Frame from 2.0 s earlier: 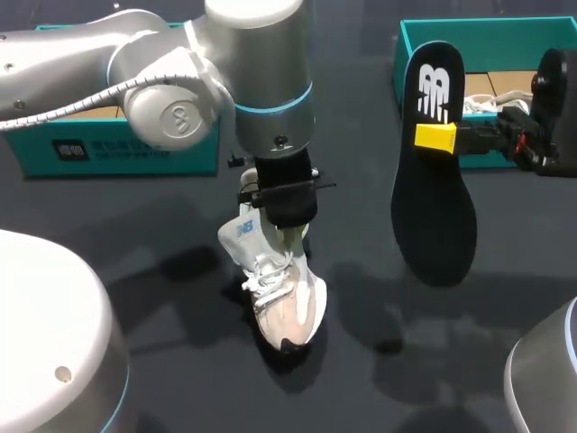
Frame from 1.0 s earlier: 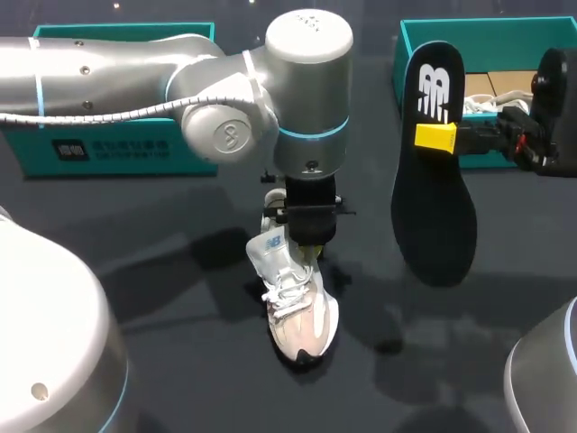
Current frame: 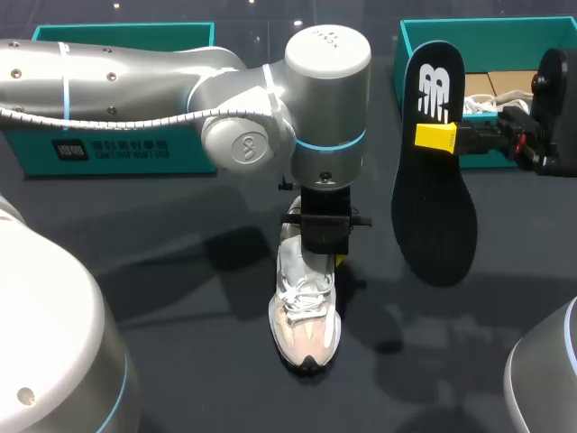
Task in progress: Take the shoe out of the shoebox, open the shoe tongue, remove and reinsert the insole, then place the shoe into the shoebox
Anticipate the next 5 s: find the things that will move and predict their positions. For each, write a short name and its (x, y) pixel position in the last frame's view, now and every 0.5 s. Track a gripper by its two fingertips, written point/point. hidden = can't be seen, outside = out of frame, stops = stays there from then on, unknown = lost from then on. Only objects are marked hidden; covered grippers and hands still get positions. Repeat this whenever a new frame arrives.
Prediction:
black and blue insole: (433, 167) (433, 167) (433, 167) (433, 167) (433, 167) (436, 161) (430, 145) (411, 120) (389, 104) (372, 103) (359, 102)
robot's left gripper: (333, 262)/(318, 261) (357, 218)/(309, 227) (333, 173)/(289, 192) (327, 141)/(293, 166) (325, 120)/(301, 156) (301, 86)/(292, 132) (297, 80)/(291, 128) (296, 80)/(291, 128) (299, 77)/(295, 127) (311, 76)/(307, 123) (338, 77)/(333, 124)
robot's right gripper: (414, 135)/(414, 134) (414, 135)/(414, 134) (414, 135)/(414, 134) (414, 135)/(414, 134) (414, 135)/(414, 134) (417, 136)/(416, 135) (410, 109)/(410, 110) (391, 77)/(391, 78) (369, 68)/(369, 69) (353, 65)/(353, 67) (336, 64)/(336, 66)

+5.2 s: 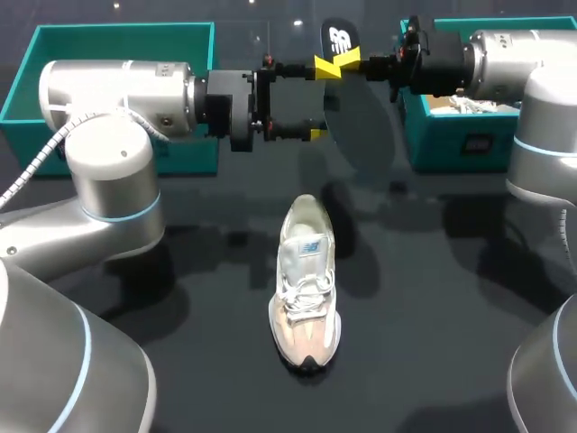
black and blue insole: (354, 101) (357, 102) (357, 102) (357, 102) (341, 104) (314, 107) (288, 110) (277, 98) (275, 85) (281, 84) (290, 97)
robot's left gripper: (339, 78)/(334, 124) (349, 86)/(346, 111) (357, 90)/(355, 106) (359, 99)/(359, 101) (347, 98)/(347, 101) (315, 114)/(315, 116) (290, 116)/(290, 120) (284, 111)/(285, 114) (283, 100)/(283, 102) (287, 97)/(287, 98) (300, 95)/(300, 95)
robot's right gripper: (333, 64)/(333, 66) (334, 70)/(334, 73) (333, 72)/(332, 74) (332, 72)/(332, 75) (342, 61)/(338, 86) (367, 58)/(359, 100) (367, 59)/(359, 100) (368, 57)/(367, 95) (381, 57)/(386, 89) (373, 48)/(390, 75) (361, 49)/(390, 72)

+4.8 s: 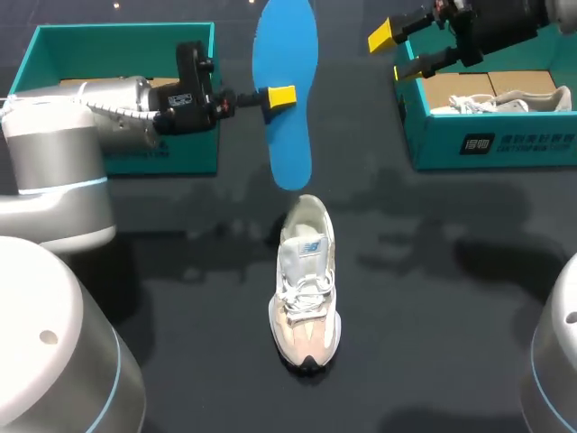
black and blue insole: (287, 88) (294, 112) (298, 129) (303, 141) (305, 145) stops
robot's left gripper: (295, 93)/(295, 93) (302, 104)/(302, 103) (305, 119)/(305, 117) (310, 129)/(310, 127) stops
robot's right gripper: (369, 48)/(392, 73) (345, 52)/(382, 70) (328, 57)/(375, 71) (308, 52)/(365, 61) (284, 52)/(347, 54) (272, 60)/(337, 54) (257, 65)/(323, 56) (245, 66)/(311, 61) (291, 61)/(358, 65) (327, 70)/(391, 78) (369, 78)/(429, 95)

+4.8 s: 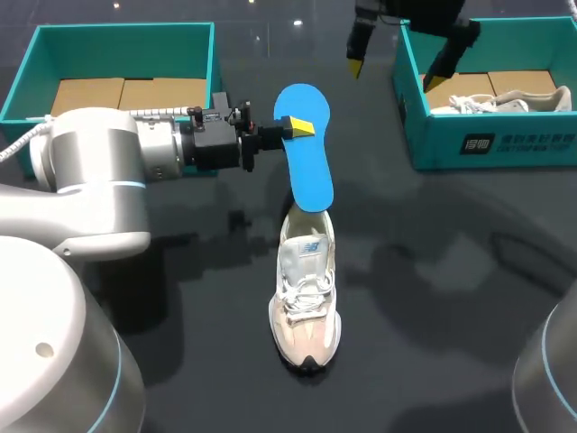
black and blue insole: (306, 145) (306, 145) (306, 145) (305, 143) (298, 129) (284, 101) (279, 85) (268, 80) (268, 89) (278, 106) (281, 110)
robot's left gripper: (312, 131)/(313, 129) (312, 131)/(313, 129) (312, 131)/(313, 129) (312, 131)/(313, 129) (306, 120)/(306, 119) (292, 104)/(292, 104) (289, 96)/(289, 97) (280, 94)/(280, 96) (279, 104)/(280, 107) (286, 109)/(286, 112) (288, 112)/(287, 114)
robot's right gripper: (357, 77)/(419, 89) (379, 83)/(433, 108) (379, 93)/(418, 129) (377, 104)/(399, 146) (380, 109)/(391, 153) (373, 104)/(379, 148) (370, 106)/(373, 149) stops

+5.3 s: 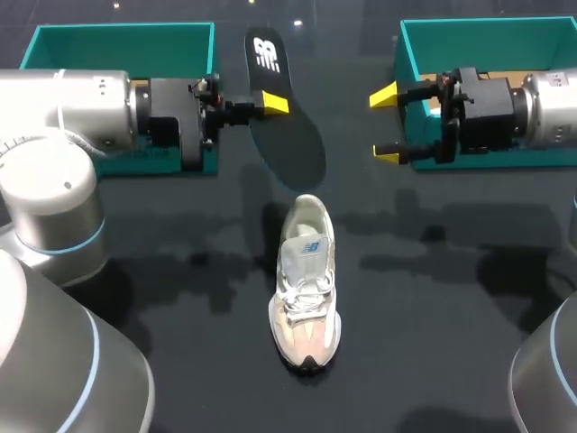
black and blue insole: (282, 113) (298, 119) (306, 121) (308, 124) (310, 126) (312, 127) (314, 129) (318, 129) (324, 126) (330, 118) (329, 122)
robot's left gripper: (287, 110)/(286, 112) (305, 118)/(304, 120) (310, 120)/(310, 122) (313, 122)/(313, 124) (316, 121)/(315, 123) (318, 123)/(317, 125) (319, 124)/(319, 126) (305, 122)/(300, 143) (292, 110)/(274, 154) (273, 142)/(248, 191) (257, 144)/(234, 195)
robot's right gripper: (369, 105)/(373, 149) (355, 119)/(359, 159) (346, 131)/(345, 171) (328, 128)/(331, 166) (318, 135)/(320, 153) (313, 143)/(314, 156) (312, 149)/(312, 151) (316, 148)/(316, 150) (321, 149)/(321, 151) (327, 138)/(328, 140) (327, 140)/(327, 142)

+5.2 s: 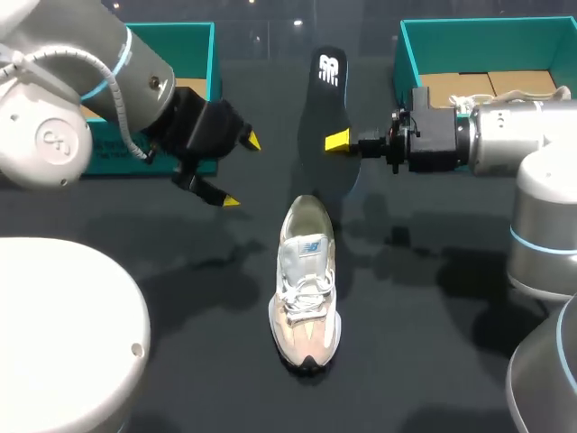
black and blue insole: (328, 124) (324, 132) (316, 141) (315, 143) (315, 144) (315, 146) (314, 145) (314, 145) (313, 144) (315, 145) (317, 150)
robot's left gripper: (253, 153)/(235, 201) (254, 169)/(242, 210) (260, 186)/(243, 223) (263, 202)/(246, 239) (269, 203)/(254, 240) (270, 211)/(257, 249) (273, 215)/(260, 252) stops
robot's right gripper: (325, 145)/(325, 147) (321, 153)/(321, 155) (311, 166)/(312, 167) (310, 173)/(310, 173) (308, 172)/(308, 172) (307, 174)/(307, 174) (307, 174)/(307, 174) (308, 173)/(308, 173) (303, 174)/(303, 174) (310, 177)/(310, 177) (308, 180)/(308, 179)

